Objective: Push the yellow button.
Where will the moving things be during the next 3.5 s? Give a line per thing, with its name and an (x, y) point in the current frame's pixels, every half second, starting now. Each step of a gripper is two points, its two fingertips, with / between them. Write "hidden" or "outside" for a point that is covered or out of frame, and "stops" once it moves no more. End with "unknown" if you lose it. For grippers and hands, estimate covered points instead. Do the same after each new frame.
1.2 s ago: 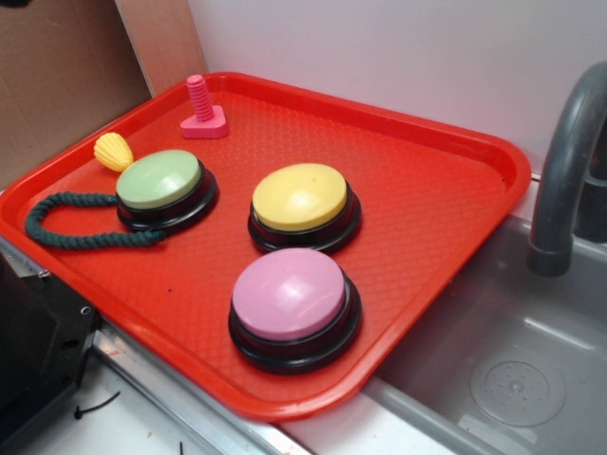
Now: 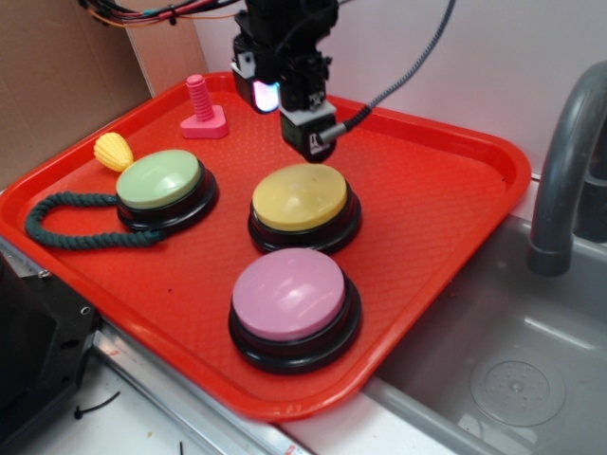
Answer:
robot's right gripper: (281, 117)/(322, 154) (286, 157)/(315, 199) (286, 158)/(315, 200) (316, 178)/(347, 219) (288, 140)/(319, 183) (266, 96)/(299, 139) (248, 70)/(284, 111) (227, 61)/(264, 100)

